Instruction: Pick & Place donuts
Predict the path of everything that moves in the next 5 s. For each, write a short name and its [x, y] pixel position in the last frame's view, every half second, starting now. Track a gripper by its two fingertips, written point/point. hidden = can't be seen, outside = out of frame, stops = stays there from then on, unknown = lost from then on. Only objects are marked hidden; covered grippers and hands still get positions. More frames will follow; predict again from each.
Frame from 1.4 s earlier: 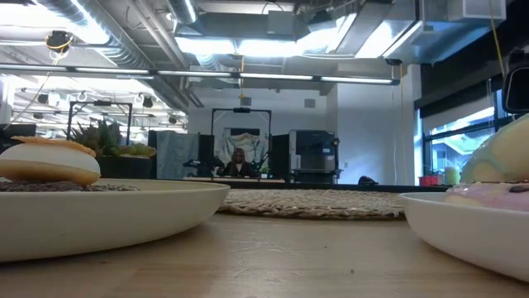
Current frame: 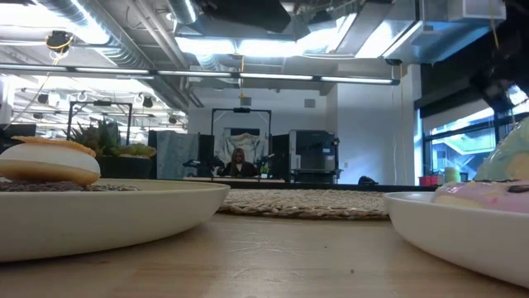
blue-green glazed donut: [526, 161] [526, 161] [526, 164] [525, 169] [505, 146] [475, 141] [481, 164] [490, 175] stops
robot's left gripper: [282, 27]/[286, 22] [286, 30]/[289, 24] [286, 31]/[289, 24] [285, 32]/[288, 25] [284, 33]/[287, 27] [282, 37]/[284, 31] [281, 37]/[284, 32] [281, 37]/[284, 31] [277, 42]/[280, 38] [248, 35]/[244, 25] [166, 30]/[157, 16]
robot's right gripper: outside/[506, 66] outside/[505, 56] outside/[520, 116] outside [498, 95]/[497, 95] [484, 98]/[484, 98] [494, 152]/[491, 152] outside/[515, 158] outside/[526, 76] outside/[471, 21] [513, 2]/[470, 33]

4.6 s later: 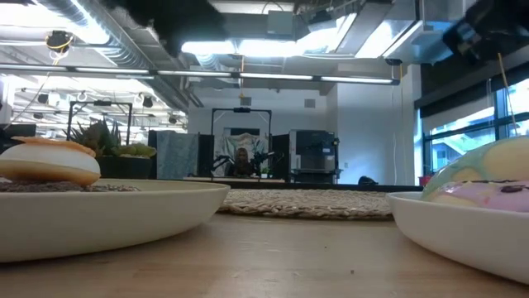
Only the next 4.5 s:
robot's left gripper: [227, 35]/[224, 24] [158, 37]/[150, 24] [140, 46]/[131, 34] [125, 39]/[115, 27] [124, 45]/[115, 35] [124, 50]/[115, 40] stops
robot's right gripper: outside/[481, 24] [505, 13]/[466, 42] [503, 23]/[467, 49] [511, 14]/[473, 40] [501, 22]/[467, 45] [482, 29]/[454, 48] stops

